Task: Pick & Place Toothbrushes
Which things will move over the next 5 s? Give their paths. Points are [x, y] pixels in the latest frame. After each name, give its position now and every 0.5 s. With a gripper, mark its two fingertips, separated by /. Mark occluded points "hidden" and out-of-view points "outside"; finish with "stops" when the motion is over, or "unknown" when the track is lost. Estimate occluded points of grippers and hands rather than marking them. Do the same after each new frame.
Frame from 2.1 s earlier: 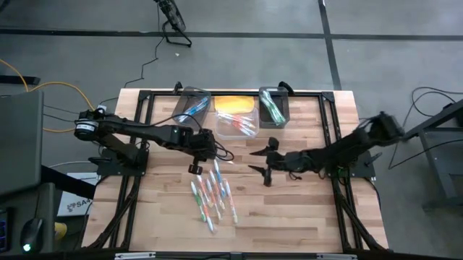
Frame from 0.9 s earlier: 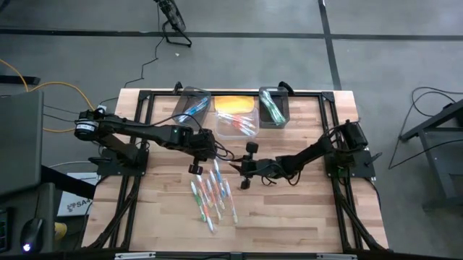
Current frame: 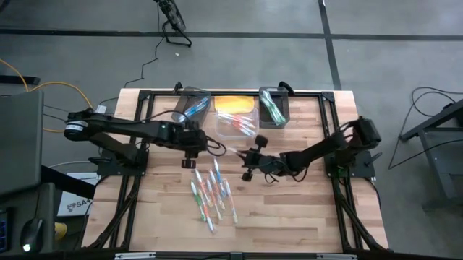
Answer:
red wrapped toothbrush: [226, 147] [233, 120] stops
robot's left gripper: [201, 143]/[201, 150] [198, 144]/[198, 151] [197, 147]/[198, 154] [198, 151]/[198, 157] [197, 158]/[196, 164] [197, 161]/[194, 168] [197, 163]/[194, 169] [198, 165]/[195, 170] [199, 169]/[194, 174] [196, 172]/[194, 174] [194, 170]/[193, 170]
robot's right gripper: [236, 152]/[236, 152] [245, 126]/[245, 126] [248, 127]/[248, 127] [247, 129]/[254, 123] [251, 145]/[255, 135] [251, 165]/[253, 153] [255, 179]/[256, 167] stops

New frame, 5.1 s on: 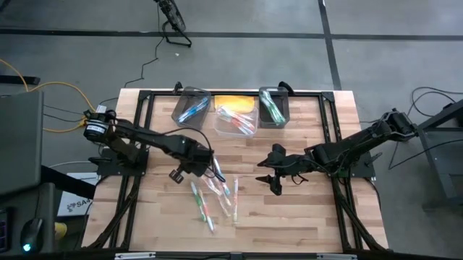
orange wrapped toothbrush: [207, 181] [215, 175] [227, 172] [229, 170] [229, 168] [231, 156] [234, 141] [234, 128] [234, 119] [235, 121] [236, 123]
robot's left gripper: [192, 168]/[192, 168] [199, 164]/[199, 164] [215, 163]/[215, 163] [219, 161]/[219, 161] [214, 159]/[214, 159] [213, 158]/[213, 159] [202, 144]/[201, 152] [201, 150]/[201, 156] stops
robot's right gripper: [256, 178]/[257, 166] [259, 175]/[262, 164] [248, 184]/[251, 171] [232, 180]/[235, 166] [233, 176]/[235, 168] [234, 171]/[235, 170] [240, 147]/[241, 147] [238, 124]/[238, 124] [238, 123]/[240, 122] [239, 125]/[246, 119] [244, 140]/[248, 132]

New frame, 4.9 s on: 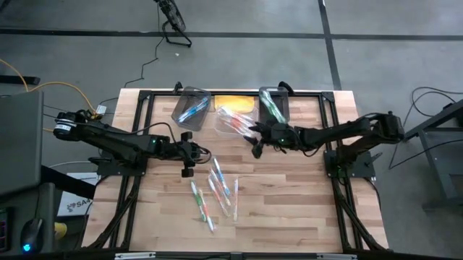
red wrapped toothbrush: [206, 211] [206, 211] [206, 211] [206, 211] [206, 211] [206, 211] [206, 211] [206, 211] [206, 211] [208, 209] [215, 204]
robot's left gripper: [202, 152]/[202, 159] [202, 152]/[202, 159] [202, 152]/[202, 159] [202, 152]/[202, 159] [202, 152]/[202, 159] [202, 152]/[202, 159] [202, 154]/[202, 160] [193, 176]/[189, 182] [194, 179]/[188, 187] [191, 184]/[189, 187] [178, 190]/[178, 190]
robot's right gripper: [244, 136]/[248, 128] [246, 147]/[250, 137] [247, 139]/[252, 130] [248, 139]/[250, 134] [247, 136]/[247, 136] [251, 127]/[251, 127] [248, 130]/[253, 124] [251, 142]/[256, 133] [252, 151]/[257, 142] [253, 155]/[258, 145] [255, 160]/[259, 150]

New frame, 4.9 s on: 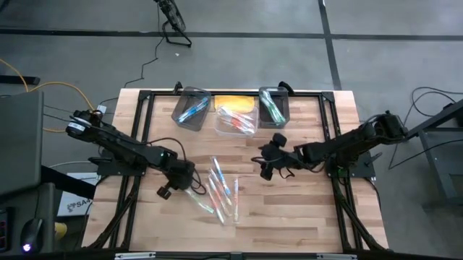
green wrapped toothbrush: [198, 199] [211, 188] [219, 172] [219, 170] [220, 170] [223, 166] [239, 142] [272, 110] stops
robot's left gripper: [182, 189]/[182, 190] [193, 178]/[193, 178] [202, 165]/[202, 166] [203, 163]/[203, 164] [203, 163]/[203, 163] [203, 162]/[202, 164] [193, 156]/[192, 159] [197, 156]/[197, 159] stops
robot's right gripper: [254, 159]/[258, 149] [255, 166]/[258, 155] [244, 182]/[245, 169] [232, 183]/[234, 171] [228, 175]/[230, 166] [229, 172]/[229, 171] [246, 149]/[246, 148] [280, 120]/[280, 119] [277, 106]/[278, 106] [274, 108]/[275, 107] [273, 109]/[279, 106]

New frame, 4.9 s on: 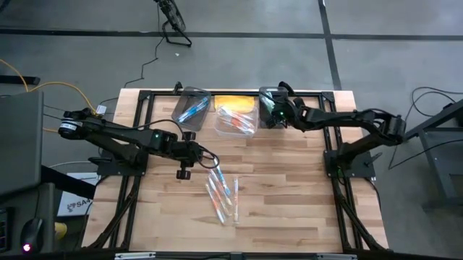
red wrapped toothbrush: [215, 204] [215, 204] [215, 204] [213, 203] [208, 200] [206, 195] [213, 189] [224, 186] [226, 186] [227, 185] [228, 180]
orange wrapped toothbrush: [236, 200] [236, 200] [236, 200] [239, 199] [246, 197] [250, 195] stops
robot's left gripper: [199, 157]/[198, 160] [200, 158]/[200, 161] [206, 182]/[203, 186] [210, 188]/[204, 194] [203, 189]/[202, 191] [190, 192]/[190, 192] [199, 180]/[199, 180] [205, 175]/[205, 175] stops
robot's right gripper: [273, 109]/[278, 107] [274, 117]/[281, 112] [269, 135]/[274, 129] [268, 139]/[273, 133] [268, 140]/[273, 133] [265, 148]/[270, 141] [249, 167]/[252, 158] [238, 190]/[238, 180] [234, 193]/[234, 183] [233, 187]/[233, 185] [233, 184]/[233, 184]

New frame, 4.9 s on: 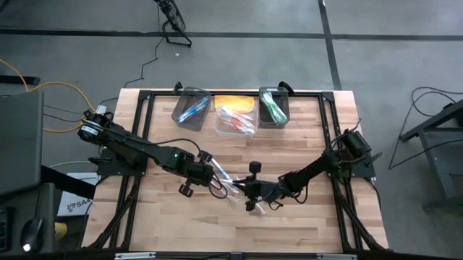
red wrapped toothbrush: [228, 184] [230, 163] [234, 119] stops
orange wrapped toothbrush: [250, 195] [250, 195] [250, 195] [250, 195] [250, 195] [250, 195] [250, 195] [251, 195] [253, 194] [250, 176] [244, 149]
orange wrapped toothbrush: [220, 188] [220, 188] [220, 188] [220, 188] [220, 188] [220, 188] [220, 188] [218, 189] [214, 192] stops
red wrapped toothbrush: [221, 181] [221, 181] [221, 181] [221, 181] [221, 181] [221, 181] [221, 181] [220, 183] [217, 186] stops
blue wrapped toothbrush: [224, 173] [224, 173] [224, 173] [224, 173] [224, 173] [224, 173] [224, 173] [223, 175] [221, 180] stops
robot's left gripper: [206, 175]/[205, 176] [198, 162]/[196, 167] stops
robot's right gripper: [233, 185]/[233, 184] [237, 167]/[238, 166] [246, 128]/[246, 127] [246, 125]/[247, 123] [246, 131]/[252, 124] [251, 172]/[255, 163] [247, 200]/[249, 191] [245, 199]/[247, 193] [249, 197]/[250, 193] [251, 184]/[252, 184] [242, 132]/[243, 132]

